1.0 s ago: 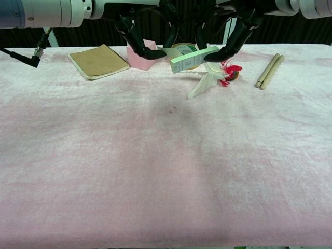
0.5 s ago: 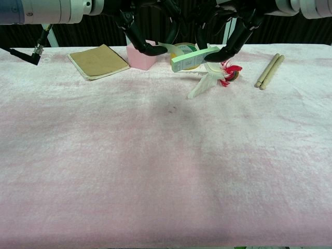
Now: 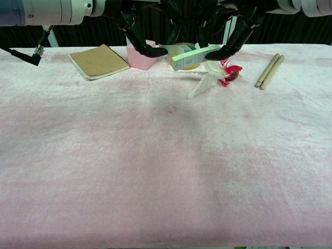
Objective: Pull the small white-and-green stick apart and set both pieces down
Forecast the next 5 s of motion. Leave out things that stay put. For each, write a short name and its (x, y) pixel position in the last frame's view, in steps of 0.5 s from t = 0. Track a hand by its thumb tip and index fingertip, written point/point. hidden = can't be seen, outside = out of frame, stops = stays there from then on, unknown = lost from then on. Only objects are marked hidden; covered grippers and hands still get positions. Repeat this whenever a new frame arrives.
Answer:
white-and-green sticky note pad: (196, 57) (197, 58) (209, 53) (234, 52) (263, 81) (259, 115) (251, 127) (252, 139) stops
thin green paper strip: (172, 50) (171, 50) (164, 49) (138, 45) (90, 55) (64, 91) (72, 118) (77, 133) stops
left robot hand: (168, 52)/(168, 46) (165, 52)/(167, 46) (151, 49)/(152, 43) (130, 44)/(130, 39) (81, 55)/(81, 49) (57, 91)/(56, 86) (65, 118)/(65, 113) (69, 136)/(93, 108) (60, 109)/(86, 67) (35, 81)/(63, 35) outside
right robot hand: (205, 57)/(204, 48) (206, 58)/(205, 49) (219, 54)/(217, 45) (243, 52)/(241, 44) (272, 82)/(271, 73) (267, 116)/(267, 109) (258, 129)/(259, 122) (261, 143)/(248, 123) (281, 123)/(260, 80) (323, 89)/(313, 46) outside

